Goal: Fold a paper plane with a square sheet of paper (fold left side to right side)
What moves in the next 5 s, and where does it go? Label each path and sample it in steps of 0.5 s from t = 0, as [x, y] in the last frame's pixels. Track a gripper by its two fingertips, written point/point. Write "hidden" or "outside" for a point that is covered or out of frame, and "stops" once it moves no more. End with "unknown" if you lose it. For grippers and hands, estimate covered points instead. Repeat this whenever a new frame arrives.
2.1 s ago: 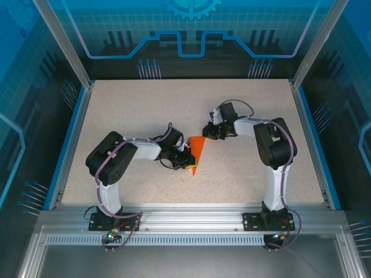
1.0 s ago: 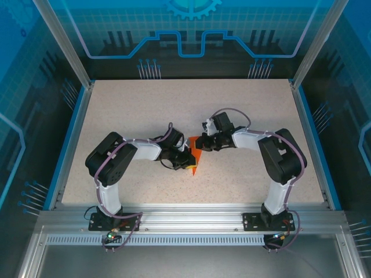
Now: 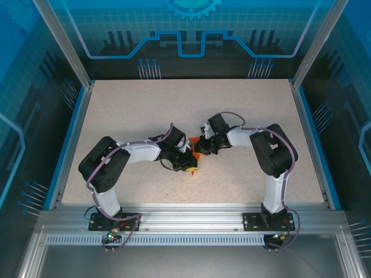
orange paper plane: [195, 151] [195, 151] [195, 151] [196, 151] [197, 152] [197, 151] [197, 151] [196, 153] [193, 156] [190, 160] [191, 161]
robot's left gripper: [197, 169]/[197, 168] [196, 171]/[197, 170] [194, 173]/[195, 172] [194, 173]/[194, 173] [191, 176]/[191, 175] [186, 179]/[186, 179] [171, 154]/[180, 150] [163, 150]/[174, 146] [158, 147]/[170, 143] [154, 145]/[166, 140] [153, 145]/[166, 140]
robot's right gripper: [194, 152]/[195, 152] [195, 152]/[195, 152] [195, 152]/[196, 153] [195, 152]/[196, 153] [196, 153]/[196, 153] [196, 151]/[197, 152] [195, 137]/[205, 138] [196, 152]/[202, 152] [189, 146]/[189, 146] [197, 162]/[197, 162] [201, 162]/[206, 162]

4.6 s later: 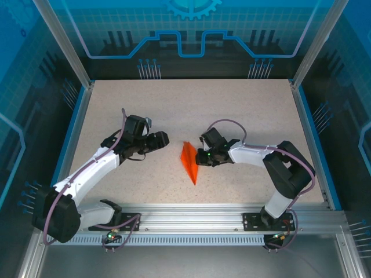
orange paper plane: [190, 161] [191, 161] [193, 161] [195, 145] [198, 126] [204, 121] [204, 125] stops
robot's left gripper: [154, 145]/[166, 140] [153, 145]/[166, 140] [151, 144]/[166, 138] [150, 143]/[165, 137] [148, 144]/[165, 139] [147, 145]/[165, 140] [147, 146]/[165, 141] [147, 142]/[164, 136] [130, 132]/[146, 121] [111, 132]/[131, 125] [118, 133]/[138, 131]
robot's right gripper: [197, 161]/[197, 161] [202, 160]/[208, 160] [192, 168]/[202, 166] [194, 168]/[196, 168] [197, 137]/[197, 137] [203, 129]/[204, 129] [203, 133]/[205, 133] [202, 131]/[210, 130] [223, 129]/[242, 127] [246, 142]/[267, 143] [238, 132]/[257, 129]

